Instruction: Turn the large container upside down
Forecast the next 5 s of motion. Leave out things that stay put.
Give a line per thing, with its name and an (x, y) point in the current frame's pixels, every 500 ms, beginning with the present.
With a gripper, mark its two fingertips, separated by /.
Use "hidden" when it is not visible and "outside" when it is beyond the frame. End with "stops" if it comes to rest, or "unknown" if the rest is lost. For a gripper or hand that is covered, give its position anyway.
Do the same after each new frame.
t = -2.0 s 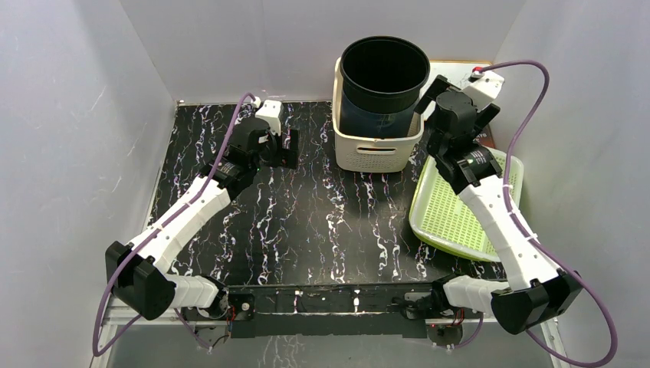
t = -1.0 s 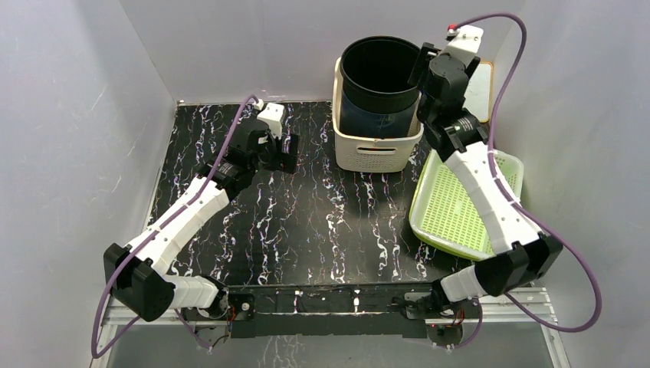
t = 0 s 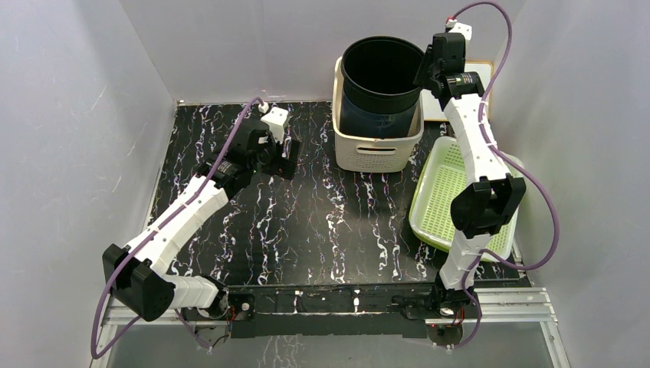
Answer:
black ribbed bucket: (382, 85) (382, 85) (382, 85) (382, 85) (382, 85) (384, 82) (390, 63) (386, 34) (353, 46) (306, 106) (301, 150)
robot's left gripper: (266, 154)/(296, 165) (265, 156)/(295, 166) (262, 160)/(293, 170) (260, 159)/(291, 170) (259, 161)/(289, 172) (258, 164)/(288, 175) (255, 165)/(286, 175) (236, 152)/(271, 158) (166, 100)/(212, 91) (166, 102)/(213, 95) (169, 107)/(216, 103)
robot's right gripper: (423, 77)/(436, 81) (419, 75)/(429, 78) (429, 30)/(461, 43) (412, 71)/(431, 78) (423, 75)/(427, 76) (424, 74)/(426, 75) (444, 48)/(447, 49) (460, 9)/(462, 10) (424, 24)/(426, 25) (328, 87)/(331, 87) (335, 122)/(338, 122)

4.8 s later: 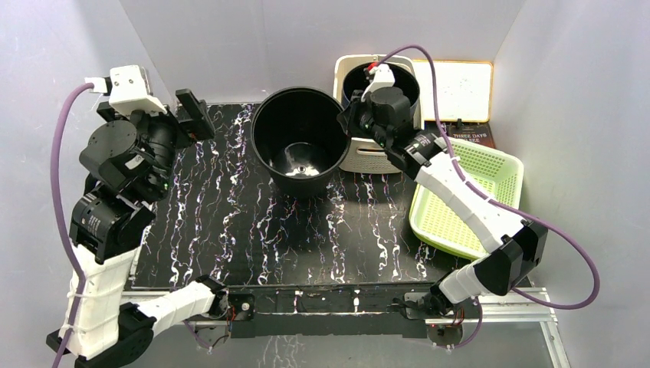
black ribbed bucket: (301, 141) (301, 161) (301, 160) (300, 160) (298, 160) (283, 150) (278, 149) (278, 150) (294, 173) (328, 195) (336, 201)
robot's left gripper: (157, 107)/(205, 100) (199, 115)/(243, 117) (222, 118)/(262, 126) (282, 135)/(313, 150) (312, 154)/(339, 175) (308, 158)/(318, 167) (314, 159)/(316, 161) (291, 136)/(294, 137) (296, 164)/(298, 163) (314, 188)/(316, 188) (307, 190)/(307, 190)
robot's right gripper: (338, 116)/(341, 116) (340, 138)/(343, 138) (332, 130)/(349, 129) (355, 95)/(390, 98) (402, 103)/(431, 114) (402, 113)/(428, 124) (406, 117)/(434, 129) (414, 119)/(440, 132) (415, 120)/(441, 133) (414, 121)/(439, 133) (410, 121)/(434, 133)

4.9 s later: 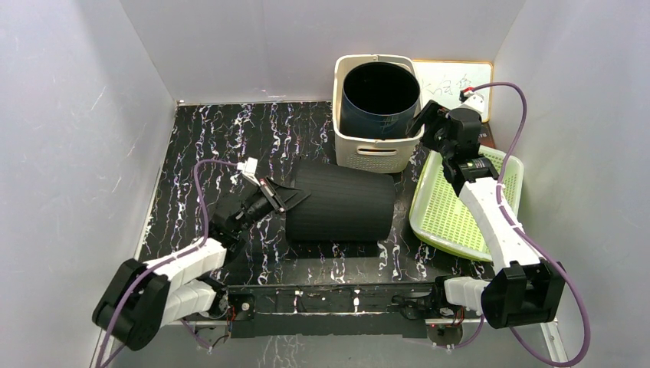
black ribbed bucket: (337, 202) (330, 193) (341, 200) (340, 196) (325, 180) (320, 184) (318, 183) (317, 182) (317, 182) (306, 181) (255, 169)
robot's left gripper: (308, 191)/(309, 190) (299, 181)/(299, 180) (322, 181)/(321, 181) (301, 175)/(300, 174) (285, 174)/(284, 172) (279, 196)/(278, 189) (278, 197)/(277, 181) (265, 177)/(273, 160) (221, 130)/(245, 118) (212, 112)/(239, 110) (217, 120)/(243, 122)
robot's right gripper: (410, 121)/(435, 133) (410, 120)/(434, 132) (411, 118)/(435, 130) (412, 118)/(436, 130) (412, 117)/(437, 130) (411, 117)/(437, 130) (410, 120)/(435, 132) (404, 131)/(429, 141) (368, 174)/(394, 177) (350, 193)/(376, 194) (297, 186)/(322, 185)

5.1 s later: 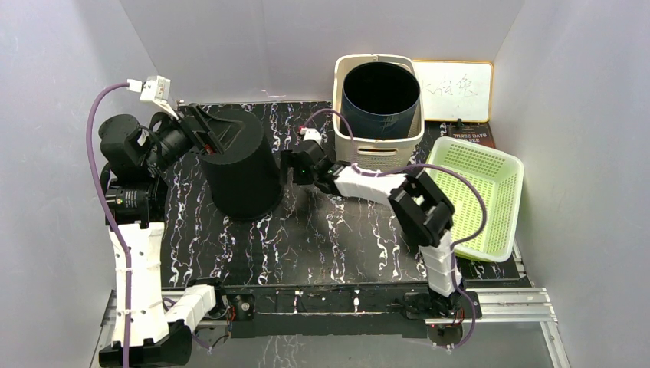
black ribbed bucket: (238, 165) (234, 162) (231, 158) (217, 139) (216, 131) (216, 128) (215, 111) (210, 101) stops
robot's left gripper: (218, 121)/(243, 122) (218, 126)/(244, 126) (220, 128)/(245, 127) (222, 137)/(247, 139) (228, 172)/(252, 164) (225, 180)/(247, 163) (213, 159)/(233, 141) (180, 156)/(200, 136) (173, 170)/(195, 149) (204, 185)/(228, 168) (207, 189)/(232, 173)
robot's right gripper: (280, 175)/(305, 174) (286, 185)/(312, 181) (261, 205)/(286, 199) (232, 154)/(258, 149) (271, 139)/(300, 135) (311, 103)/(346, 99) (333, 116)/(367, 114) (348, 117)/(381, 115) (351, 108)/(383, 106) (329, 107)/(349, 101) (344, 105)/(346, 105)

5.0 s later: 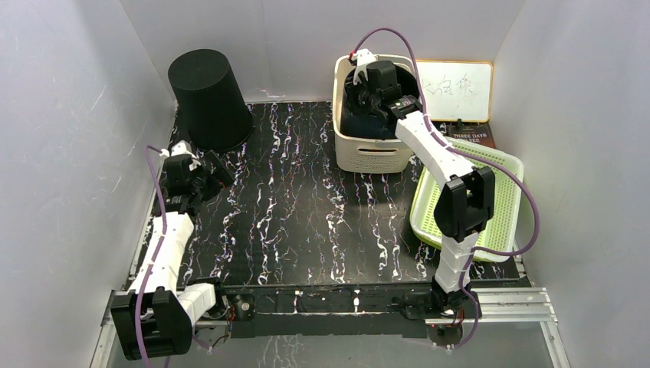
large dark blue bucket: (379, 107) (383, 109) (383, 106) (366, 100) (320, 113) (260, 186) (236, 180) (205, 210) (218, 199) (208, 209) (220, 202)
cream perforated basket: (378, 115) (377, 117) (376, 129) stops
robot's left gripper: (208, 190)/(232, 174) (207, 186)/(232, 170) (195, 163)/(223, 148) (182, 155)/(213, 140) (149, 144)/(185, 125) (130, 158)/(166, 134) (127, 165)/(162, 141) stops
robot's right gripper: (345, 105)/(347, 104) (350, 98)/(353, 98) (377, 73)/(380, 73) (372, 68)/(375, 67) (334, 83)/(335, 83) (248, 154)/(250, 153) (230, 154)/(232, 154) (211, 174)/(211, 173) (246, 161)/(245, 162) (232, 171)/(231, 171) (260, 159)/(259, 160)

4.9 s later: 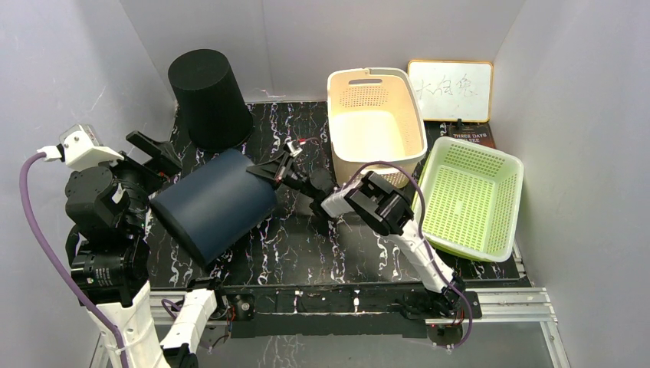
large dark blue bucket: (214, 207) (235, 186) (247, 173) (252, 165) (257, 155) (263, 154) (268, 152) (271, 152) (275, 154) (282, 155) (292, 155)
cream perforated basket: (376, 129) (384, 125) (390, 120) (393, 117) (396, 114) (400, 115) (403, 116) stops
green perforated tray: (466, 200) (468, 200) (472, 201) (474, 202) (476, 203) (476, 207) (476, 210) (474, 213) (472, 215) stops
robot's left gripper: (130, 165)/(166, 141) (131, 163)/(167, 139) (132, 162)/(169, 139) (136, 163)/(172, 140) (141, 164)/(176, 142) (145, 164)/(180, 143) (149, 167)/(184, 147) (154, 169)/(188, 149) (159, 170)/(193, 151) (162, 167)/(195, 149) (165, 168)/(198, 150)
robot's right gripper: (248, 168)/(247, 169) (284, 145)/(283, 147) (293, 148)/(292, 149) (302, 143)/(301, 145) (308, 144)/(307, 145) (318, 149)/(317, 152) (318, 159)/(318, 165) (323, 160)/(323, 168) (328, 165)/(328, 173) (333, 166)/(333, 175) (342, 164)/(343, 174)

